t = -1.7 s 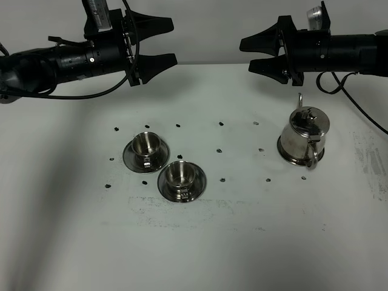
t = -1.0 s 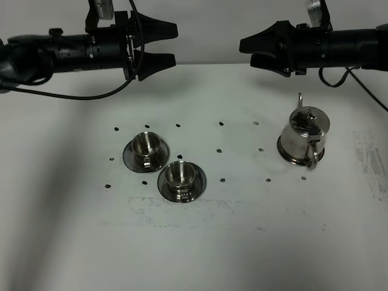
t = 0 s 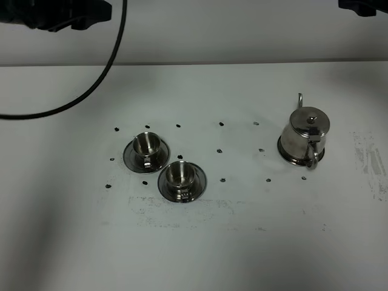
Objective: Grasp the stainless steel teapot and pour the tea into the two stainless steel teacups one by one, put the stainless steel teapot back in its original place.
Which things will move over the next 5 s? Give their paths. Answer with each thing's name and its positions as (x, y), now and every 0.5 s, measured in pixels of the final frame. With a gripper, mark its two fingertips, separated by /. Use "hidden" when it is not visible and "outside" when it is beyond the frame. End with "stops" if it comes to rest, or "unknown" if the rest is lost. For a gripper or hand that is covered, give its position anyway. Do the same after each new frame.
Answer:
right gripper: (339, 4)/(358, 12) (367, 60)/(378, 78) outside outside outside (348, 120)/(360, 136) (346, 139)/(370, 163) (329, 135)/(347, 158) (310, 123)/(326, 142) (311, 124)/(338, 127) (304, 133)/(339, 128)

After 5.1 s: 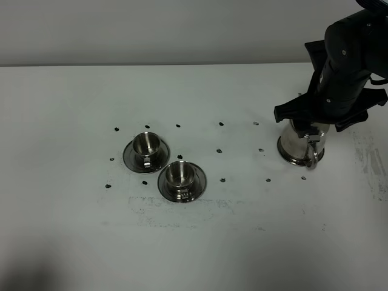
stainless steel teapot: (305, 135) (305, 135) (305, 135) (305, 135) (305, 132) (304, 122) (303, 112) (294, 106) (252, 113) (210, 120) (194, 122)
right gripper: (301, 135)/(338, 130) (300, 141)/(336, 136) (298, 146)/(333, 142) (296, 150)/(331, 147) (297, 148)/(329, 144) (302, 139)/(326, 137) (307, 131)/(323, 129) (305, 124)/(313, 124) (270, 123)/(275, 126) (235, 123)/(237, 128) (220, 120)/(222, 127)

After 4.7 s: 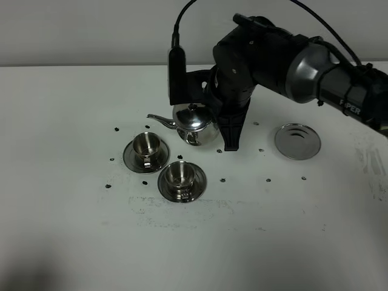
stainless steel teapot: (195, 123) (193, 121) (191, 120) (191, 116) (190, 113) (192, 114) (192, 111) (187, 111) stops
right gripper: (222, 122)/(223, 129) (220, 119)/(221, 125) (217, 115)/(219, 121) (216, 108)/(219, 114) (214, 103)/(218, 110) (215, 103)/(219, 110) (215, 99)/(218, 106) (210, 99)/(214, 106) stops

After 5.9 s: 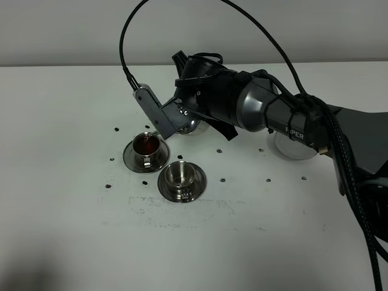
stainless steel teapot: (188, 115) (170, 117) (152, 119) (139, 134) (130, 158) (121, 181) (152, 170) (195, 163) (229, 163) (232, 150) (231, 151)
right gripper: (212, 106)/(216, 113) (197, 115)/(198, 122) (182, 123)/(180, 130) (170, 142)/(167, 149) (161, 168)/(158, 175) (152, 194)/(148, 200) (185, 181)/(181, 188) (228, 168)/(226, 176) (260, 161)/(260, 169) (261, 146)/(263, 153) (259, 144)/(262, 151)

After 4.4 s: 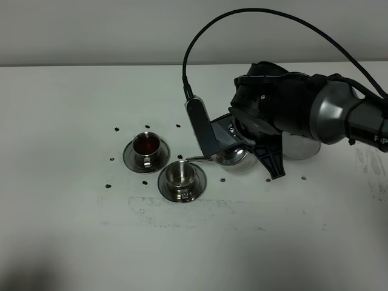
stainless steel teapot: (232, 150) (231, 151) (228, 147) (228, 143) (226, 141) (224, 139) stops
right gripper: (261, 146)/(263, 153) (259, 144)/(262, 152) (255, 137)/(259, 144) (254, 131)/(258, 138) (251, 128)/(255, 134) (248, 126)/(252, 132) (247, 124)/(251, 131) stops

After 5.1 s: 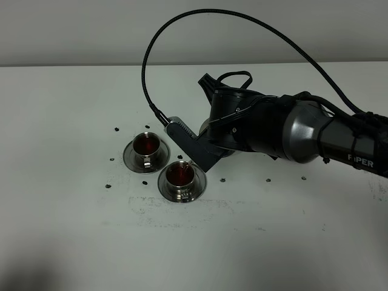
stainless steel teapot: (222, 137) (222, 137) (221, 136) (221, 140) (223, 152) (227, 153) (278, 123) (308, 109) (303, 116) (301, 122) (300, 126)
right gripper: (246, 122)/(250, 129) (250, 131)/(252, 138) (252, 140)/(250, 148) (251, 154)/(246, 160) (253, 170)/(248, 176) (257, 173)/(252, 179) (299, 144)/(301, 146) (322, 130)/(329, 128) (316, 136)/(323, 134) (313, 141)/(320, 139) (311, 145)/(319, 143)

